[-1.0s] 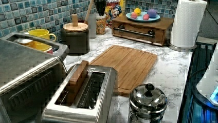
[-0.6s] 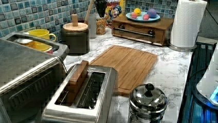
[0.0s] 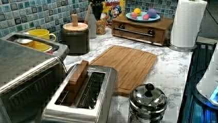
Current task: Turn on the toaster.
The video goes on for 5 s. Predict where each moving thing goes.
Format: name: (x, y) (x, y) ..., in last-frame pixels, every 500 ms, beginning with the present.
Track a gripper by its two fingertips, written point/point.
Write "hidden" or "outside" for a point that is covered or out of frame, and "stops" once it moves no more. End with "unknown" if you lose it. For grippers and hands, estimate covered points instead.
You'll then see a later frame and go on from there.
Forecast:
brown wooden toast slice: (77, 82) (77, 82) (77, 82) (77, 82) (77, 82) (77, 82) (77, 84) (76, 89) (75, 92) stops
black robot gripper: (97, 20)/(98, 19) (88, 32)/(89, 30) (92, 42)/(92, 40) (98, 50)/(99, 48) (106, 51)/(107, 49) (102, 56)/(103, 54) (98, 64)/(98, 62) (99, 76)/(99, 74) (97, 80)/(97, 78) stops

